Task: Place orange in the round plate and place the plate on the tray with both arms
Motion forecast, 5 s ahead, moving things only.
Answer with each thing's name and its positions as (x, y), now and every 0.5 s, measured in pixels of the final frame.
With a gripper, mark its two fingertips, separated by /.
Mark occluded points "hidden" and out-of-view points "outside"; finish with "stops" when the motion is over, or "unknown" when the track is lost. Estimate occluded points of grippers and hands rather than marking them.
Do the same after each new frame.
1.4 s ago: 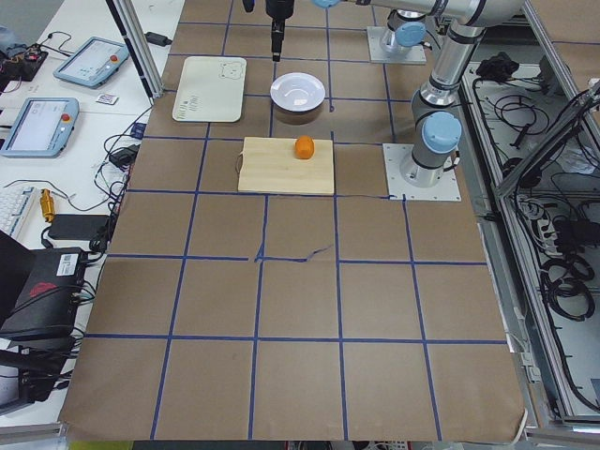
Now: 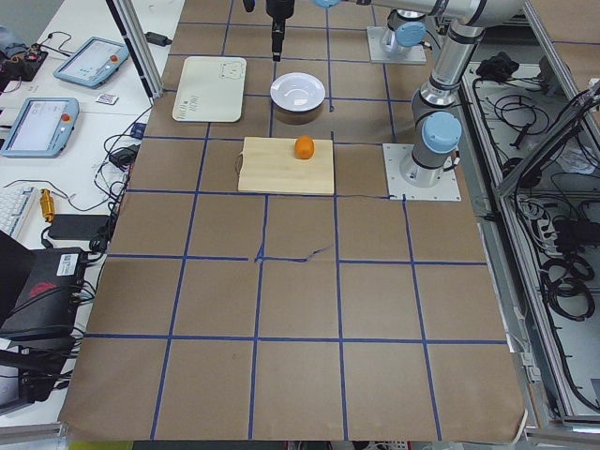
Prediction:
orange: (304, 147) (304, 147) (304, 147) (304, 147) (304, 147) (304, 147) (304, 144) (304, 135) (300, 102) (297, 89) (297, 90)
right gripper: (277, 62)/(277, 57) (278, 64)/(278, 59) (279, 66)/(279, 61) (283, 76)/(283, 70) (295, 110)/(294, 102) (308, 143)/(306, 134) (306, 151)/(306, 139) (301, 145)/(302, 131) (299, 112)/(299, 97) (298, 94)/(297, 80) (296, 78)/(296, 68)

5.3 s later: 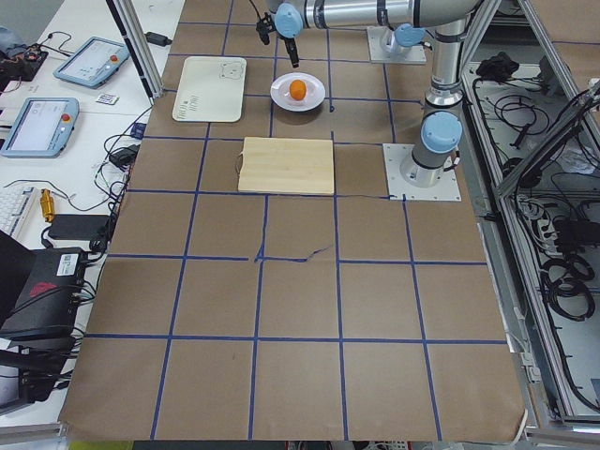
orange: (297, 90) (297, 90) (297, 90) (297, 90) (297, 90) (297, 90) (291, 91) (283, 92) (270, 84) (256, 75) (240, 71)
white round plate: (297, 92) (297, 92) (297, 92) (297, 92) (297, 92) (297, 92) (295, 91) (293, 90) (281, 81) (267, 71) (251, 67)
right gripper: (295, 67)/(295, 59) (289, 65)/(289, 58) (284, 63)/(284, 58) stops
left gripper: outside outside outside (282, 59)/(282, 54) (283, 71)/(283, 65) (283, 82)/(283, 76) (284, 83)/(284, 77) (284, 81)/(284, 76) (272, 72)/(272, 67) (258, 63)/(258, 58) (242, 59)/(242, 54)

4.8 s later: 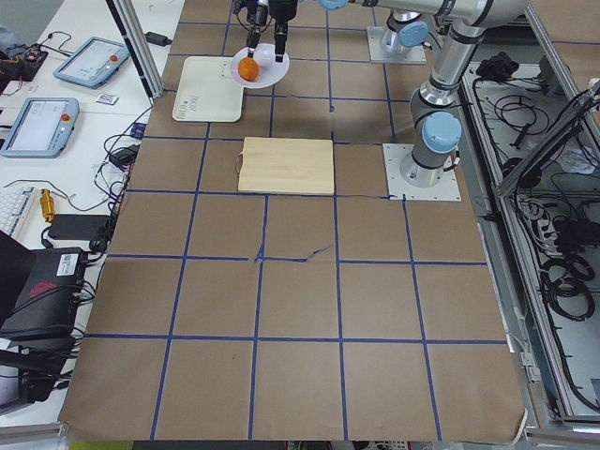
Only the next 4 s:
orange: (248, 69) (228, 72) (207, 75) (199, 79) (201, 83) (203, 86) stops
white round plate: (260, 66) (239, 69) (219, 73) (210, 77) (212, 81) (213, 85) stops
left gripper: (250, 57)/(250, 53) (231, 61)/(231, 57) (211, 66)/(212, 61) (203, 63)/(204, 59) (204, 55)/(205, 51) (205, 47)/(206, 43) outside outside outside

